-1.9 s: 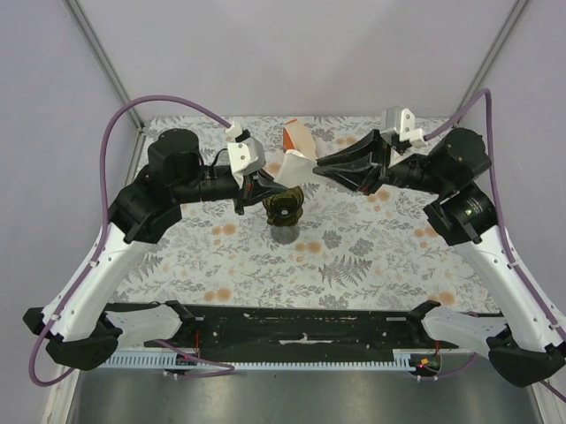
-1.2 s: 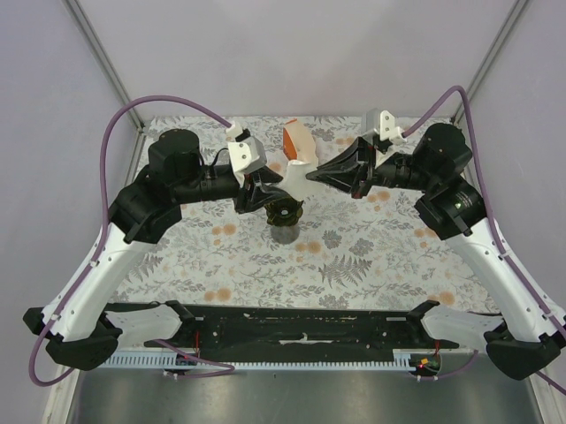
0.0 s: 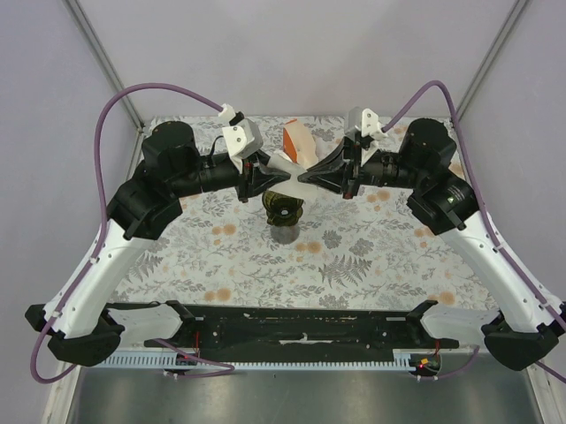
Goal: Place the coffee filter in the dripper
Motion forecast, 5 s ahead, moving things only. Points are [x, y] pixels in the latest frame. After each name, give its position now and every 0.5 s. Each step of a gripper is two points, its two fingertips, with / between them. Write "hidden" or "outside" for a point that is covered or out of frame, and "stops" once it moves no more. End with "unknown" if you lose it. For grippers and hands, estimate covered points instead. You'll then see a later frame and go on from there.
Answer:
white paper coffee filter: [292, 178] [287, 179] [287, 181] [287, 183] [287, 185] [281, 173] [267, 147] [270, 153] [272, 160] [274, 161] [278, 162]
robot's left gripper: [288, 169]/[290, 174] [289, 176]/[289, 176] [290, 177]/[290, 177] [291, 176]/[291, 176] [291, 179]/[291, 179] [291, 178]/[291, 178] [272, 146]/[272, 146] [272, 164]/[272, 164] [276, 175]/[276, 175] [275, 173]/[275, 173] [281, 176]/[281, 176]
robot's right gripper: [299, 176]/[299, 176] [309, 195]/[314, 176] [294, 173]/[295, 171] [296, 170]/[296, 170] [290, 176]/[290, 176] [300, 192]/[300, 192] [301, 180]/[308, 152] [297, 175]/[297, 151] [293, 161]/[293, 161] [301, 191]/[295, 173] [288, 197]/[287, 194]

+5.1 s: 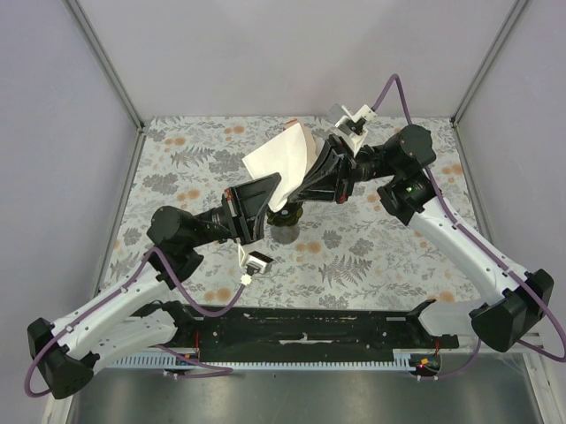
white paper coffee filter: [279, 163] [286, 160] [307, 155] [306, 160] [306, 164] [309, 169] [314, 175] stops
robot's left gripper: [281, 177]/[281, 177] [283, 176]/[284, 177] [269, 162]/[273, 180] [286, 152]/[292, 174] [291, 181]/[293, 196] [293, 191]/[294, 201] [295, 198]/[295, 198] stops
robot's right gripper: [288, 196]/[288, 196] [287, 188]/[287, 188] [297, 175]/[297, 175] [298, 184]/[298, 184] [298, 194]/[298, 194] [296, 199]/[296, 199] [301, 201]/[301, 189] [305, 198]/[305, 191] [303, 195]/[303, 191] [301, 193]/[301, 193] [305, 213]/[304, 199]

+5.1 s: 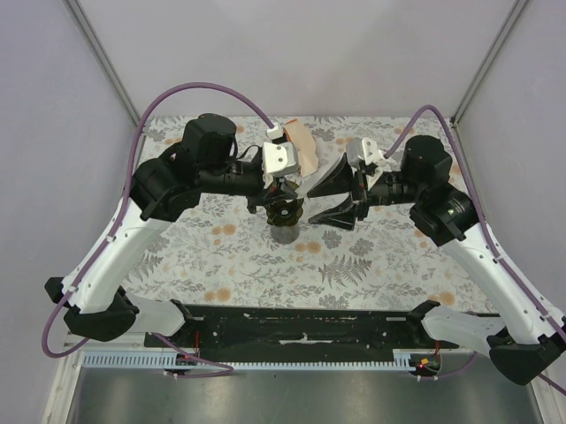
white paper coffee filter: [317, 178] [310, 170] [316, 178] [315, 178] [313, 172] [309, 168] [307, 171] [311, 178] [315, 184] [319, 188] [320, 193]
robot's left gripper: [297, 195]/[297, 195] [298, 196]/[298, 196] [298, 197]/[298, 197] [296, 191]/[298, 201] [289, 177]/[293, 197] [291, 180]/[292, 191] [293, 188]/[293, 188] [297, 194]/[297, 194] [303, 192]/[303, 192] [303, 183]/[304, 190] [298, 181]/[300, 191]
robot's right gripper: [310, 219]/[307, 195] [304, 203]/[304, 186] [303, 193]/[303, 193] [301, 189]/[301, 189] [298, 183]/[298, 183] [294, 185]/[294, 185] [295, 185]/[295, 185] [309, 198]/[313, 174] [314, 194]/[317, 168] [321, 189]/[321, 189] [324, 195]/[324, 195]

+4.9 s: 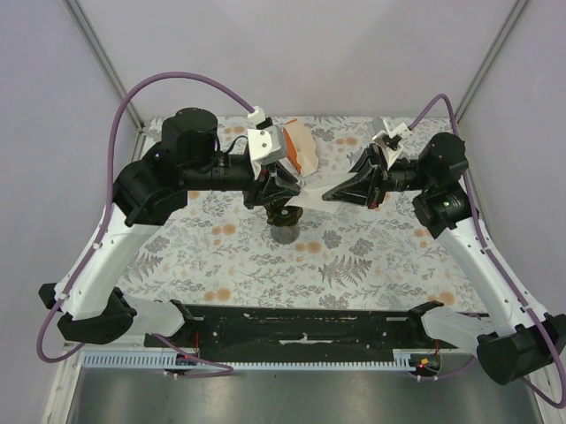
robot's left gripper: [298, 182]/[300, 191] [300, 186]/[302, 196] [303, 191]/[303, 191] [296, 182]/[296, 182] [294, 180]/[297, 195] [303, 192]/[304, 197] [299, 179]/[299, 181] [297, 174]/[300, 185] [301, 181]/[302, 188] [301, 182]/[303, 190] [297, 176]/[298, 178]

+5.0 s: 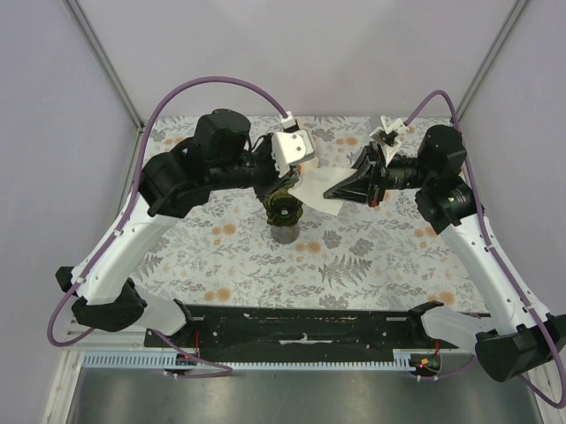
white paper coffee filter: [321, 189] [321, 189] [323, 191] [325, 198] [327, 203] [328, 205] [327, 203] [308, 182] [296, 179] [290, 198] [289, 205]
robot's left gripper: [297, 176]/[298, 179] [302, 179]/[303, 184] [301, 177]/[303, 181] [306, 183]/[308, 190] [307, 189]/[309, 194] [310, 193]/[311, 198] [309, 195]/[309, 195] [286, 190]/[286, 190] [278, 189]/[278, 189] [271, 192]/[271, 192] [272, 190]/[276, 195]
robot's right gripper: [325, 193]/[325, 193] [325, 193]/[325, 193] [326, 196]/[326, 196] [328, 204]/[328, 204] [330, 210]/[330, 210] [331, 212]/[331, 212] [331, 208]/[331, 208] [311, 174]/[311, 173] [300, 173]/[300, 165] [298, 161]/[304, 153] [302, 173]/[309, 158]

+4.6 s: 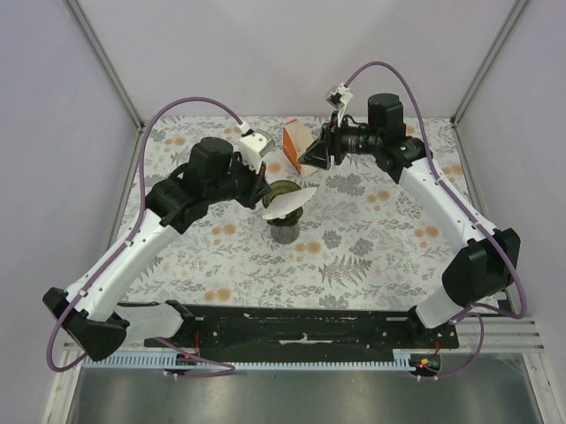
white paper coffee filter: [288, 203] [289, 206] [289, 206] [289, 206] [288, 199] [288, 190] [287, 198] stops
robot's left gripper: [271, 189]/[271, 189] [269, 189]/[275, 197] [241, 181]/[251, 190] [241, 181]/[250, 190] [245, 183]/[254, 191] [248, 172]/[255, 188] [281, 192]/[284, 211] [285, 197]/[285, 197] stops
robot's right gripper: [299, 160]/[306, 151] [300, 195]/[304, 177] [304, 232]/[304, 207] [296, 213]/[295, 207] [294, 205]/[294, 205] [297, 186]/[297, 186] [300, 192]/[300, 192] [305, 205]/[308, 189] [296, 220]/[298, 203] [288, 211]/[290, 193] [302, 181]/[308, 150]

